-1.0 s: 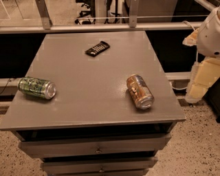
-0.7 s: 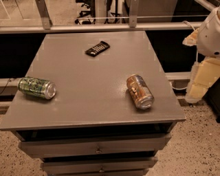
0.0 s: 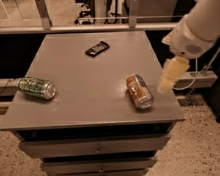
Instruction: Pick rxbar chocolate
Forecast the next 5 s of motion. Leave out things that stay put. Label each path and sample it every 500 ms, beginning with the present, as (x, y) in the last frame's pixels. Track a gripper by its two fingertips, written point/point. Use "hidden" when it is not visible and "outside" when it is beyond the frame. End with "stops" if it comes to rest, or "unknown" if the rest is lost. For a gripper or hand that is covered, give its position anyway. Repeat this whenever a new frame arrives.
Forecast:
black rxbar chocolate bar: (97, 49) (97, 49) (97, 49) (97, 49) (97, 49) (97, 49) (97, 49) (98, 48) (97, 47) (96, 47) (93, 47)
robot gripper with yellow fingers: (162, 91)/(163, 41) (127, 75)/(136, 38) (114, 70)/(124, 37) (108, 65)/(120, 37) (102, 61)/(117, 37) (97, 57)/(112, 38) (93, 55)/(106, 42) (93, 52)/(100, 44) (93, 51)/(96, 46) (94, 47)/(96, 43) (94, 40)/(96, 37)

